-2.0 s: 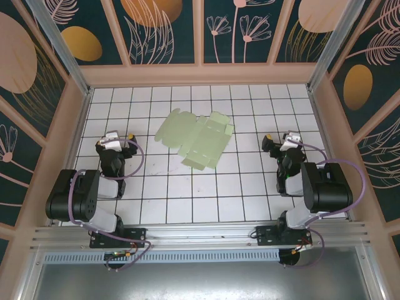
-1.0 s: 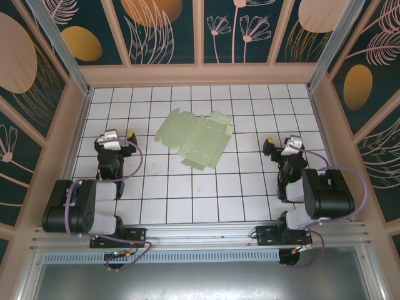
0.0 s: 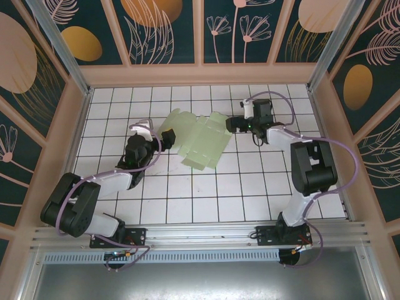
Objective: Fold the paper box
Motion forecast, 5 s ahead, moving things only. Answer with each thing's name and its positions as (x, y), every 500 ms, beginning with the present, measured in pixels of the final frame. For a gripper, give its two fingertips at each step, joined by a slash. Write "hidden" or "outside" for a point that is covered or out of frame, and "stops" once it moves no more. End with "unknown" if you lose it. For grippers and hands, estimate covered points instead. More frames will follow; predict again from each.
light green paper box: (196, 137) (196, 137) (196, 137) (195, 135) (196, 136) (201, 146) (201, 146) (200, 146) (199, 146) (198, 145) (196, 150)
robot's left gripper: (151, 130)/(171, 129) (151, 129)/(171, 128) (152, 129)/(172, 128) (153, 130)/(172, 128) (154, 127)/(174, 127) (166, 125)/(184, 125) (187, 131)/(194, 130) (186, 136)/(193, 134) (185, 136)/(193, 133) (174, 141)/(190, 136) (172, 140)/(190, 139)
robot's right gripper: (229, 122)/(247, 119) (227, 130)/(237, 128) (229, 131)/(235, 132) (229, 132)/(230, 132) (228, 136)/(228, 136) (234, 138)/(240, 136) (244, 133)/(254, 137) (234, 143)/(240, 151) (225, 146)/(228, 151) (229, 146)/(229, 146) (227, 142)/(227, 142)

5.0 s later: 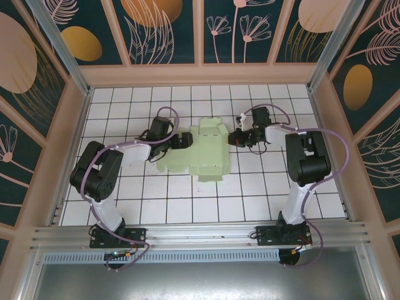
light green paper box: (196, 150) (191, 154) (195, 152) (195, 152) (199, 149) (204, 145) (208, 142) (209, 142) (207, 143) (205, 145) (202, 146)
robot's left gripper: (172, 140)/(190, 139) (177, 147)/(188, 147) (181, 150)/(187, 149) (181, 150)/(187, 149) (180, 149)/(189, 148) (170, 142)/(187, 138) (169, 143)/(186, 140) (169, 144)/(186, 141) (169, 144)/(186, 141) (173, 138)/(189, 135) (181, 129)/(192, 128)
robot's right gripper: (227, 142)/(227, 142) (219, 141)/(220, 141) (222, 146)/(229, 147) (222, 142)/(228, 144) (224, 144)/(224, 144) (230, 136)/(230, 136) (233, 137)/(233, 137) (235, 137)/(235, 137) (234, 138)/(235, 138) (231, 137)/(231, 137) (229, 134)/(230, 134)

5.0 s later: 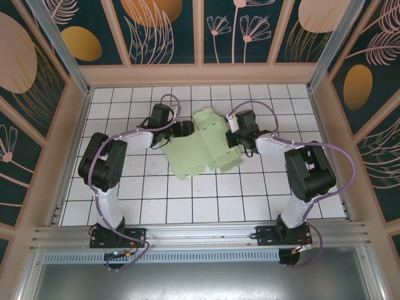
robot's left gripper: (181, 129)/(192, 128) (186, 133)/(194, 132) (188, 133)/(195, 131) (184, 132)/(194, 129) (174, 124)/(184, 124) (183, 131)/(187, 131) (187, 133)/(187, 133) (190, 134)/(191, 134) (196, 137)/(196, 138) (201, 144)/(202, 145) (201, 138)/(208, 145)

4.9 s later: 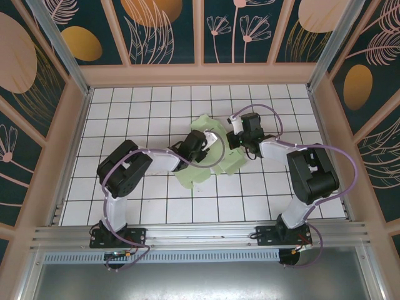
robot's left gripper: (201, 141)/(205, 146) (188, 122)/(204, 129) (173, 123)/(187, 122) (170, 124)/(184, 121) (171, 125)/(186, 122) (187, 111)/(195, 110) (200, 118)/(202, 117) (208, 127)/(209, 127) (212, 125)/(214, 124) (192, 123)/(197, 122) (190, 133)/(191, 133)

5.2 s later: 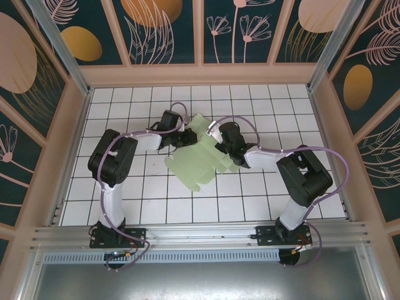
light green paper box: (202, 154) (202, 154) (205, 150) (206, 146) (206, 144) (205, 147) (201, 150) (191, 152) (190, 158) stops
robot's left gripper: (196, 140)/(197, 140) (193, 139)/(198, 138) (162, 125)/(178, 119) (157, 122)/(173, 116) (158, 124)/(173, 119) (159, 120)/(174, 114) (161, 118)/(176, 112) (161, 121)/(176, 117) stops
robot's right gripper: (223, 134)/(224, 134) (223, 134)/(223, 134) (225, 131)/(225, 131) (223, 124)/(223, 123) (214, 125)/(214, 125) (216, 129)/(216, 129) (216, 131)/(216, 131) (206, 128)/(206, 128) (211, 136)/(211, 136) (214, 139)/(217, 137) (213, 141)/(216, 139)

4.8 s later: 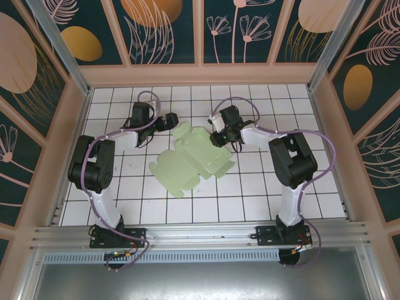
light green paper box: (191, 159) (191, 159) (192, 158) (193, 157) (206, 150) (207, 152) (207, 155) (207, 156) (206, 158) (208, 157) (210, 155)
robot's left gripper: (159, 122)/(175, 118) (159, 122)/(175, 119) (159, 122)/(175, 119) (155, 120)/(171, 115) (149, 119)/(165, 113) (152, 123)/(168, 117) (160, 116)/(174, 110) (173, 112)/(183, 110) (186, 120)/(194, 122) (185, 128)/(192, 131) (183, 131)/(191, 135)
robot's right gripper: (213, 140)/(217, 137) (213, 141)/(215, 140) (214, 143)/(214, 143) (211, 134)/(211, 134) (218, 128)/(218, 128) (220, 132)/(220, 132) (221, 134)/(221, 134) (221, 135)/(221, 135) (220, 135)/(220, 135) (220, 134)/(220, 134) (220, 132)/(220, 132)

